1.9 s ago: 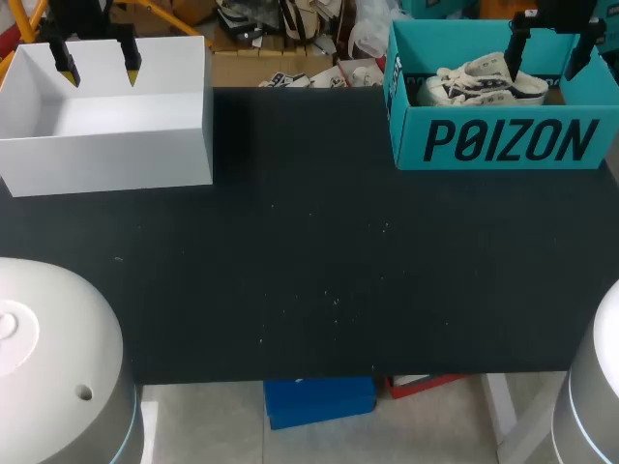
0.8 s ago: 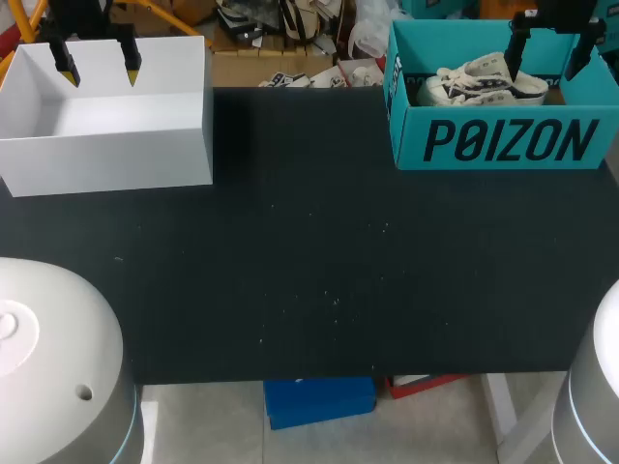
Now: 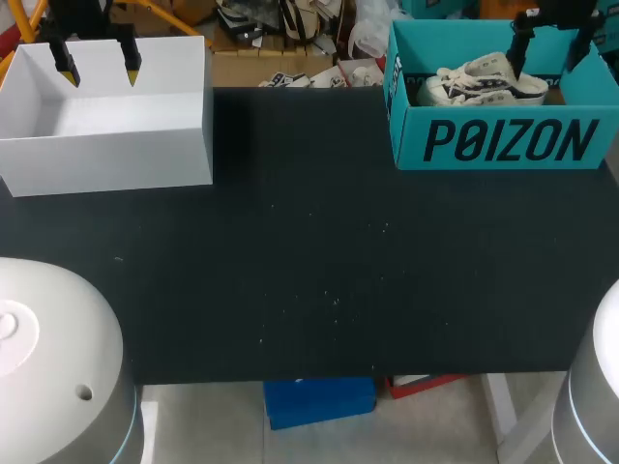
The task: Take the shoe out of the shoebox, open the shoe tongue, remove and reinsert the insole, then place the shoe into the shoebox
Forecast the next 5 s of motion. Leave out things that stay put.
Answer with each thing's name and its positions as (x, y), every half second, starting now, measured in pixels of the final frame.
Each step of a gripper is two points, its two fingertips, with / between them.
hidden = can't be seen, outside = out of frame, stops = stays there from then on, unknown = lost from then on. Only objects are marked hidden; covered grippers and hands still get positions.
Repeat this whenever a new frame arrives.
black and white canvas shoe: (488, 110) (488, 110) (488, 110) (488, 110) (488, 110) (488, 110) (488, 110) (493, 105) (498, 100) (499, 86) (496, 67)
robot's right gripper: (516, 73)/(562, 66) (537, 77)/(568, 58) (542, 79)/(549, 52) (520, 77)/(513, 47) (501, 82)/(499, 67) (495, 96)/(493, 83) (492, 114)/(490, 103) (488, 117)/(487, 113) (495, 98)/(495, 98) (510, 62)/(510, 62) (512, 39)/(511, 38)

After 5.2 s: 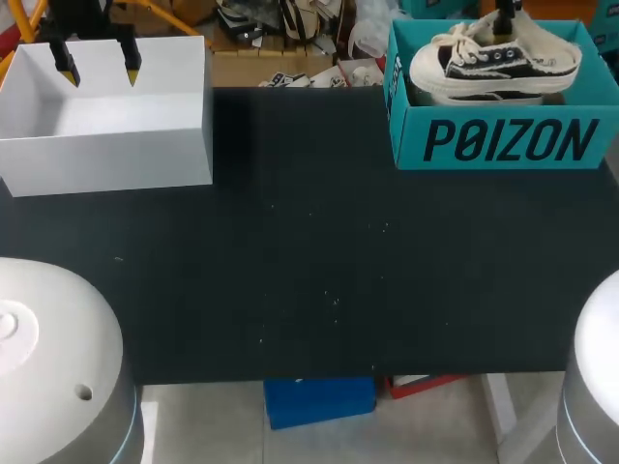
black and white canvas shoe: (495, 60) (435, 97) (389, 160) (358, 194) (328, 228) (313, 238) stops
robot's right gripper: (497, 41)/(497, 41) (436, 78)/(436, 77) (393, 141)/(393, 141) (361, 184)/(361, 184) (332, 215)/(332, 214) (317, 221)/(317, 221) (319, 224)/(318, 214) (333, 202)/(330, 168) (380, 188)/(369, 152) (385, 191)/(374, 155) (384, 192)/(373, 156)

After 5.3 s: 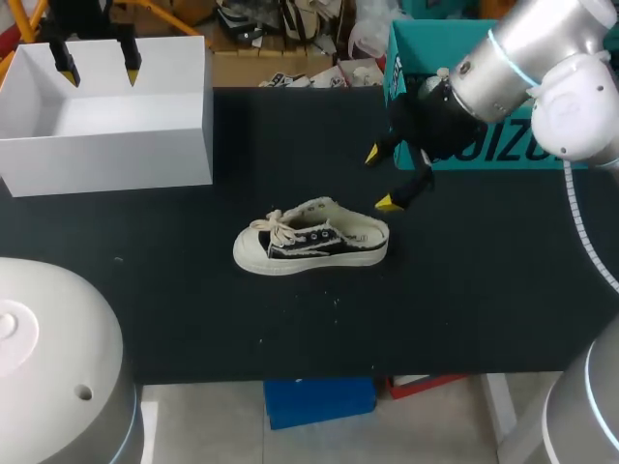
robot's left gripper: (79, 80)/(129, 79) (79, 80)/(129, 79) (79, 80)/(129, 79) (79, 80)/(129, 79) (79, 80)/(129, 79) (79, 80)/(129, 79) (104, 86)/(158, 86) (122, 100)/(177, 97) (154, 103)/(208, 99) (224, 130)/(277, 130) (267, 148)/(319, 151)
robot's right gripper: (379, 207)/(369, 169) (380, 233)/(374, 195) (378, 244)/(372, 209) (371, 252)/(365, 218) (362, 262)/(356, 226) stops

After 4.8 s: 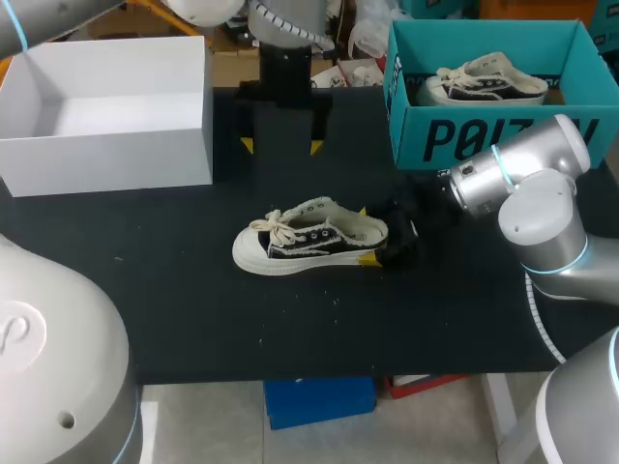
robot's left gripper: (254, 142)/(306, 144) (269, 148)/(321, 151) (282, 168)/(333, 175) (295, 194)/(343, 204) (304, 206)/(349, 219) (299, 216)/(342, 230) (307, 220)/(328, 227) (315, 219)/(316, 219) (306, 205)/(307, 205) (283, 206)/(285, 206) (261, 214)/(262, 214)

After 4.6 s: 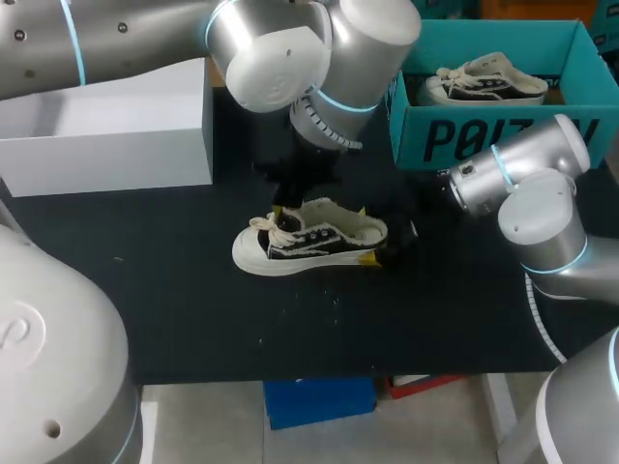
robot's left gripper: (279, 207)/(280, 207) (258, 217)/(259, 218) (248, 237)/(249, 237) (235, 236)/(259, 237) (238, 202)/(287, 213) (284, 183)/(315, 200) (312, 199)/(313, 200) (311, 202)/(311, 202) (314, 195)/(314, 195) (316, 198)/(316, 198) (324, 211)/(324, 211)

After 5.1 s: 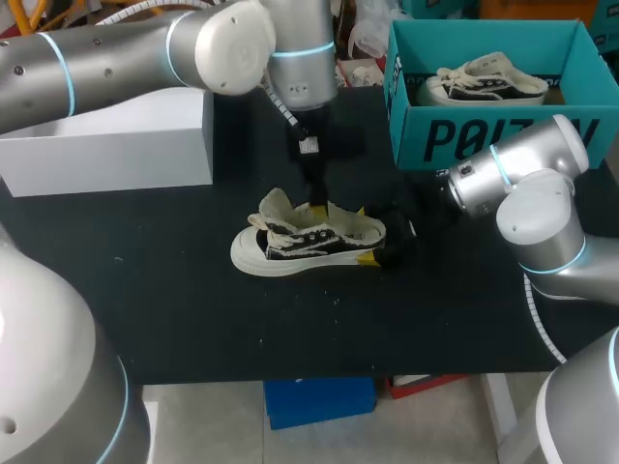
robot's left gripper: (326, 213)/(326, 213) (332, 215)/(332, 215) (331, 221)/(331, 221) (337, 238)/(337, 238) (341, 251)/(341, 251) (339, 252)/(339, 252) (339, 252)/(339, 252) (334, 247)/(336, 254) (328, 244)/(332, 254) (322, 247)/(324, 256) (315, 245)/(316, 254)

